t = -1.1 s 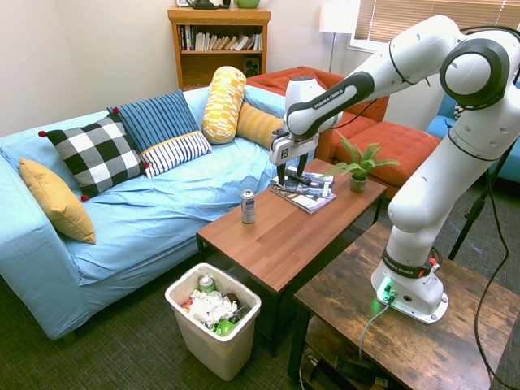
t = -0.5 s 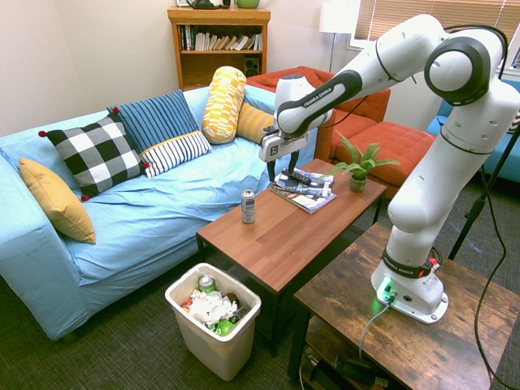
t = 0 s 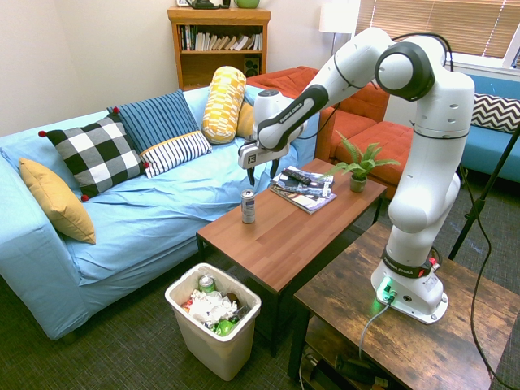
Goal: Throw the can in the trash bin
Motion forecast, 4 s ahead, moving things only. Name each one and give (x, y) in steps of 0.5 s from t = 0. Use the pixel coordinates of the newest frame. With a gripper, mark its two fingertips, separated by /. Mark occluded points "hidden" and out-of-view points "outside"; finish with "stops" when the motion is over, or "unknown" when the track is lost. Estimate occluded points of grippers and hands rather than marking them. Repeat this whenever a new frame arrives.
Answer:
slim silver can: (248, 206) (248, 206) (248, 206) (248, 206) (248, 206) (248, 206) (238, 201) (212, 226) (205, 255)
robot gripper: (253, 186)/(271, 177) (243, 195)/(262, 187) (239, 199)/(258, 193) (240, 204)/(259, 197) (240, 205)/(258, 200) (241, 206)/(255, 201) (233, 203)/(244, 198) (207, 230)/(218, 220) (201, 261)/(210, 249)

